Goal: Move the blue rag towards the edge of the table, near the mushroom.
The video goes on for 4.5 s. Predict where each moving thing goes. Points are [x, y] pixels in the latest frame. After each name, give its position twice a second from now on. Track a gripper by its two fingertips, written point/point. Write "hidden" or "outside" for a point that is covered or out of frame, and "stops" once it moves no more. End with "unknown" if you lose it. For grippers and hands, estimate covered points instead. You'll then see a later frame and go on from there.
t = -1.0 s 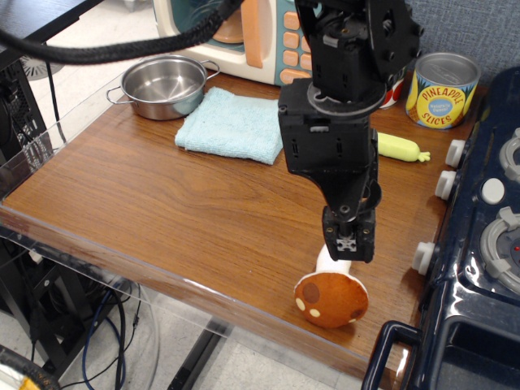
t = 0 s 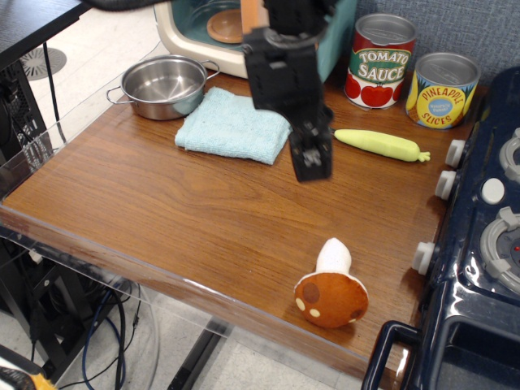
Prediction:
light blue rag: [236, 126] [236, 126] [236, 126] [236, 127] [236, 130] [228, 176] [216, 240] stops
spoon with yellow-green handle: [363, 141] [363, 141] [363, 141] [363, 141] [363, 141] [361, 150] [359, 162] stops
black robot gripper: [314, 177]/[293, 140] [270, 131]/[249, 100] [245, 121]/[224, 94] [239, 137]/[219, 110] [240, 151]/[219, 122] [229, 201]/[208, 166] [210, 268]/[190, 226] [203, 280]/[184, 233] [207, 250]/[187, 206] [217, 215]/[195, 172]

